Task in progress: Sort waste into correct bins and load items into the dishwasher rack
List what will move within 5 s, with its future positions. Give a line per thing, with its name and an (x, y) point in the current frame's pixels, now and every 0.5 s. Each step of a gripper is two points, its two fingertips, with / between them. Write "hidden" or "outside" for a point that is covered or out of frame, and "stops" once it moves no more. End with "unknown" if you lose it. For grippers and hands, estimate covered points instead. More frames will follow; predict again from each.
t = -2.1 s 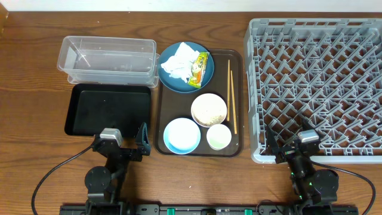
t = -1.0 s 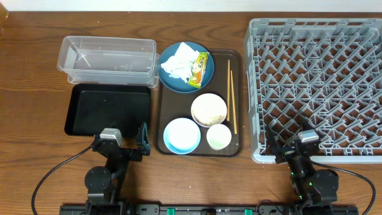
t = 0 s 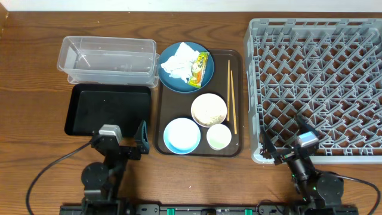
crumpled white napkin: (180, 62) (180, 62) (180, 62) (180, 62) (180, 62) hidden hidden hidden hidden (122, 67) hidden
yellow snack wrapper: (199, 70) (199, 70) (199, 70) (199, 70) (199, 70) (196, 70) (190, 51) (174, 41) (153, 51) (137, 58) hidden
robot's left gripper: (114, 120)/(143, 122) (106, 82)/(140, 86) (156, 36)/(185, 49) (180, 45)/(204, 56) (178, 60)/(200, 68) (184, 64)/(196, 69) (190, 55)/(190, 55) (136, 34)/(136, 34) (112, 48)/(113, 48) (107, 59)/(121, 46) (126, 54)/(144, 47)
robot's right gripper: (263, 129)/(295, 116) (268, 114)/(302, 100) (264, 94)/(296, 82) (255, 103)/(282, 93) stops

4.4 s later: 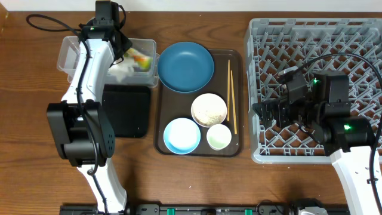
robot's left gripper: (107, 58)/(120, 45) (121, 53)/(138, 45) (158, 81)/(176, 80) (171, 101)/(187, 101) (166, 114)/(183, 114) (169, 114)/(189, 115) (177, 100)/(197, 104) (206, 95)/(225, 103) (220, 103)/(236, 110) (224, 107)/(231, 110) (223, 109)/(229, 112)
robot's right gripper: (254, 106)/(281, 96) (254, 106)/(281, 96) (254, 105)/(281, 95) (254, 106)/(281, 96) (254, 105)/(280, 95) (254, 100)/(281, 89) (255, 92)/(283, 84) (272, 82)/(301, 81) (292, 83)/(320, 90) (291, 86)/(319, 93) (291, 87)/(319, 95)

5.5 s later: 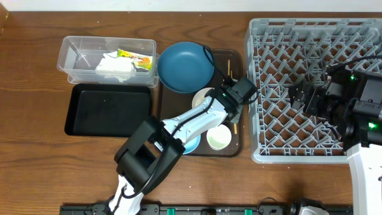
pinkish-white bowl: (209, 105) (207, 100) (174, 97) (134, 99) (117, 101) (114, 96) (113, 97) (112, 98) (114, 97) (120, 93) (125, 90)
leftover rice: hidden hidden (164, 102) (130, 104) (112, 108) (108, 106) (109, 110) (110, 113) stops
robot's left gripper: (225, 110)/(226, 110) (223, 108)/(224, 108) (197, 96)/(198, 96) (146, 89)/(146, 88) (121, 91)/(122, 91) (117, 87)/(118, 86) (118, 90)/(118, 90) (109, 87)/(108, 87) (104, 87)/(104, 87) (97, 87)/(97, 86) (134, 78)/(135, 78)

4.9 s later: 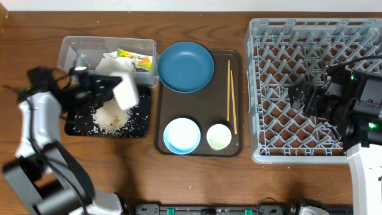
pinkish-white bowl: (125, 90) hidden hidden (206, 109) stops
pale green-white cup: (218, 137) (218, 137) (218, 137) (218, 137) (218, 137) (218, 137) (217, 134) (217, 93) (217, 88) (211, 85) (209, 84)
robot's left gripper: (120, 80)/(120, 79) (185, 88)/(186, 88) (209, 107)/(209, 107) (213, 109)/(217, 111) (206, 108)/(218, 115) (201, 127)/(212, 133) (208, 133)/(208, 134) (213, 88)/(213, 88) (212, 88)/(212, 88) (206, 84)/(206, 84) (206, 84)/(206, 84)
robot's right gripper: (290, 89)/(318, 96) (290, 89)/(318, 96) (290, 90)/(318, 97) (290, 90)/(318, 98) (290, 90)/(318, 98) (290, 91)/(318, 98) (289, 90)/(316, 98) (273, 81)/(295, 83) (229, 80)/(243, 63) (227, 101)/(227, 73) (221, 100)/(219, 73)

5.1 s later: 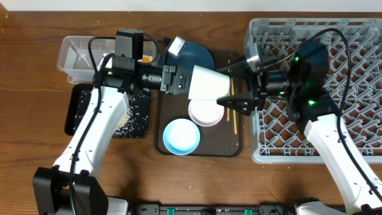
pale green-white cup: (209, 84) (209, 83) (208, 83) (208, 83) (214, 80) (225, 74) (247, 65) (271, 82) (280, 105) (278, 118) (272, 124)
robot's left gripper: (206, 84)/(206, 84) (206, 85)/(206, 85) (205, 84)/(205, 84) (205, 84)/(205, 84) (205, 84)/(205, 84) (205, 84)/(206, 84) (196, 81)/(200, 80) (176, 89)/(184, 88) (170, 91)/(180, 90) stops
robot's right gripper: (218, 101)/(215, 74) (215, 98)/(213, 76) (213, 101)/(210, 78) (211, 99)/(209, 80) (211, 96)/(209, 78) (229, 88)/(228, 73) (245, 74)/(254, 72) (271, 82)/(289, 82) (279, 112)/(298, 113) (273, 121)/(290, 122) (264, 123)/(293, 125)

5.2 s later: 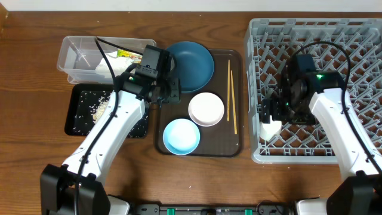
pinkish-white bowl: (206, 109) (206, 109) (206, 109) (206, 109) (211, 101) (238, 71) (279, 36) (288, 32) (282, 37) (275, 41) (271, 43)
robot's left gripper: (169, 92)/(179, 92) (165, 90)/(178, 89) (144, 89)/(160, 86) (140, 91)/(163, 86) stops
robot's right gripper: (263, 120)/(293, 121) (250, 76)/(273, 76) (218, 96)/(235, 94) (214, 104)/(223, 102) (219, 106)/(219, 106) (263, 67)/(263, 67) (302, 25)/(302, 25) (299, 30)/(299, 30) (289, 34)/(289, 34) (270, 40)/(282, 34) (258, 41)/(282, 32)

